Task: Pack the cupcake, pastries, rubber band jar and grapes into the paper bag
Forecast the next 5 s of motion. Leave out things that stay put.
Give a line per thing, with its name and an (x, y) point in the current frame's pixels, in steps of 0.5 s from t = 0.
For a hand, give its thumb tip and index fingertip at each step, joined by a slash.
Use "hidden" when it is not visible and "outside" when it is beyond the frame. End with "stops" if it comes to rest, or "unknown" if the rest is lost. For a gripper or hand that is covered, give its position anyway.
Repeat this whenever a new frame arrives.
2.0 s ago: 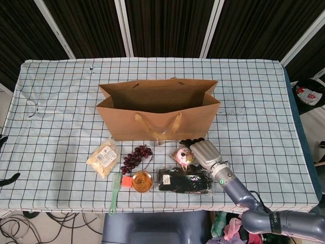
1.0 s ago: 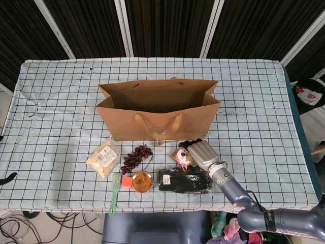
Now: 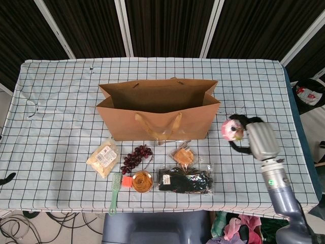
pink cupcake: (232, 131) (244, 96) (198, 88) (176, 96) hidden hidden hidden hidden hidden hidden hidden
left robot hand: (15, 173)/(1, 136) (11, 173)/(0, 137) (7, 173)/(0, 137) stops
right robot hand: (230, 142)/(230, 117) (238, 108)/(245, 80) (195, 101)/(195, 73) (178, 107)/(175, 79) (183, 106)/(181, 70) (243, 102)/(252, 66) (251, 142)/(252, 111) (221, 169)/(211, 142) (194, 178)/(182, 154) (184, 170)/(171, 146) (185, 167)/(172, 145)

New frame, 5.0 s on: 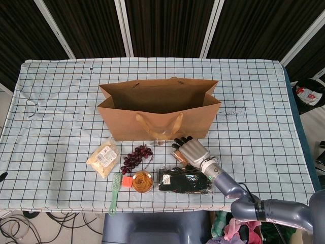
wrapped golden-brown pastry: (183, 155) (186, 154) (187, 154) (205, 143) (232, 116) (214, 97) (177, 100) hidden hidden hidden hidden
left robot hand: (7, 173)/(0, 137) (10, 174)/(0, 138) (11, 175)/(0, 138) (10, 175)/(0, 138) (11, 175)/(0, 138) (10, 175)/(0, 138) (6, 175)/(0, 139) (6, 175)/(0, 139) (12, 175)/(6, 138) (30, 173)/(23, 135) (61, 174)/(64, 139)
right robot hand: (185, 167)/(172, 145) (190, 164)/(177, 145) (189, 163)/(178, 145) (204, 153)/(196, 133) (227, 128)/(225, 102) (209, 110)/(208, 80) (174, 111)/(168, 79) (186, 104)/(190, 60) (222, 100)/(241, 56) (260, 146)/(269, 109) (271, 174)/(275, 142)

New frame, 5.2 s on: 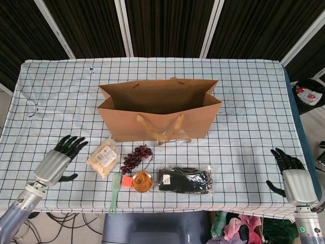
pale pastry in labelled packet: (104, 158) (104, 158) (104, 158) (105, 160) (104, 158) (107, 161) (105, 141) (123, 104) (133, 94) (134, 97) hidden
left robot hand: (77, 175)/(88, 142) (97, 176)/(112, 147) (106, 173)/(121, 145) (106, 172)/(119, 147) (104, 168)/(115, 149) (105, 173)/(120, 153) (105, 157)/(119, 131) (124, 119)/(136, 86) (136, 107)/(147, 72) (136, 106)/(146, 67) (121, 109)/(133, 70)
right robot hand: (267, 181)/(271, 150) (267, 181)/(272, 150) (266, 182)/(271, 150) (266, 182)/(272, 150) (267, 181)/(273, 150) (272, 180)/(279, 148) (274, 179)/(281, 148) (273, 180)/(280, 149) (276, 179)/(283, 148) (278, 178)/(286, 148) (279, 177)/(288, 147)

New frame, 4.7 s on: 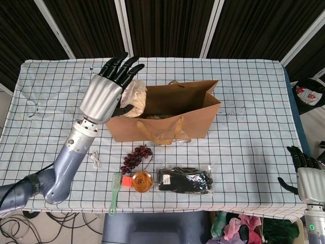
clear jar of rubber bands: (142, 181) (142, 181) (142, 181) (142, 181) (142, 181) (142, 181) (142, 182) (143, 178) (144, 171) (135, 134) (134, 93)
left robot hand: (133, 106)/(144, 66) (113, 111)/(125, 73) (85, 146)/(92, 115) (96, 181)/(109, 153) (124, 191)/(142, 164) (134, 192)/(152, 166) (136, 193)/(155, 168) (138, 190)/(156, 166) (137, 184)/(156, 158) (126, 154)/(144, 120) (132, 112)/(140, 73)
right robot hand: (278, 178)/(287, 147) (279, 177)/(288, 147) (280, 176)/(290, 146) (280, 176)/(290, 146) (282, 176)/(292, 146) (282, 176)/(292, 146) (281, 176)/(291, 146) (281, 176)/(291, 146) (283, 175)/(294, 145) stops

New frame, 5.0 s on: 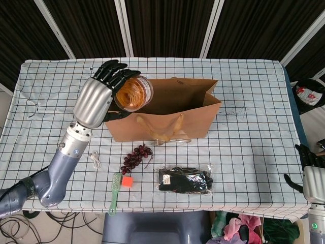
clear jar of rubber bands: (134, 93) (140, 95) (142, 114) stops
left robot hand: (132, 112)/(140, 73) (136, 111)/(148, 74) (123, 113)/(128, 67) (77, 152)/(77, 116) (88, 176)/(92, 141) (115, 175)/(121, 142) (130, 171)/(137, 142) (136, 168)/(143, 144) (136, 164)/(142, 148) (135, 162)/(140, 151) (136, 165)/(141, 153)
right robot hand: (284, 175)/(296, 145) (286, 174)/(298, 145) (285, 174)/(297, 145) (289, 173)/(302, 144) (288, 173)/(301, 144) (290, 173)/(303, 143) (290, 172)/(304, 143) (290, 172)/(304, 143) (290, 172)/(305, 143) stops

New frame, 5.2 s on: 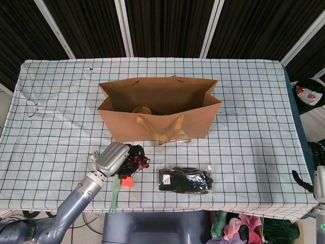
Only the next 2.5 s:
bunch of red grapes: (133, 164) (142, 133) (137, 90) (135, 99) (136, 110) (136, 112)
left robot hand: (137, 166)/(143, 154) (146, 141)/(157, 124) (140, 97)/(150, 81) (145, 100)/(146, 71) (135, 107)/(133, 64) (70, 152)/(70, 112)
right robot hand: (293, 171)/(308, 142) (292, 172)/(307, 143) (291, 172)/(306, 143) (293, 171)/(308, 142) (293, 171)/(309, 142) (289, 173)/(300, 144)

